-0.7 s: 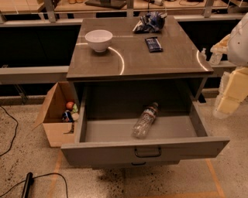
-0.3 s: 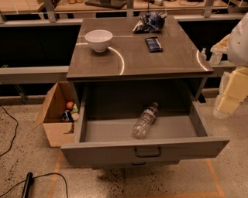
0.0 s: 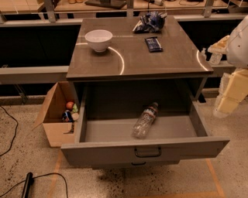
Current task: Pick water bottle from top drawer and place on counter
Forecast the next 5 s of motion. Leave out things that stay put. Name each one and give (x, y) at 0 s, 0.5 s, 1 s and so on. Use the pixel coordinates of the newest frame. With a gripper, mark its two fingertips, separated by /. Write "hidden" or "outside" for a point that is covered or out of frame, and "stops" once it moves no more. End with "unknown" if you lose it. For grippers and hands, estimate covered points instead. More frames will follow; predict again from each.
robot gripper with yellow fingers: (208, 50)/(218, 116) (193, 53)/(213, 110) (182, 56)/(209, 108) (173, 60)/(206, 108) (162, 68)/(200, 113) (149, 79)/(192, 119) (136, 90)/(183, 120) (131, 99)/(176, 124) (126, 107)/(170, 128) (123, 112)/(165, 129) (122, 112)/(163, 126)

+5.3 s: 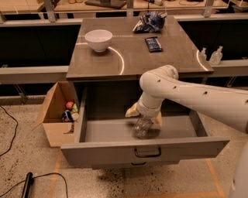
clear plastic water bottle: (146, 121) (147, 120) (150, 116) (165, 107) (175, 94) (177, 79) (171, 63) (164, 57) (160, 54) (163, 55) (163, 58)
robot gripper with yellow fingers: (126, 116)/(160, 129) (135, 120)/(154, 127) (141, 116)/(157, 123) (156, 104)/(171, 114) (166, 90)/(181, 102) (168, 75)/(183, 88) (161, 61)/(176, 73) (156, 55)/(170, 66) (152, 52)/(166, 63) (151, 48)/(173, 62) (152, 39)/(188, 58)

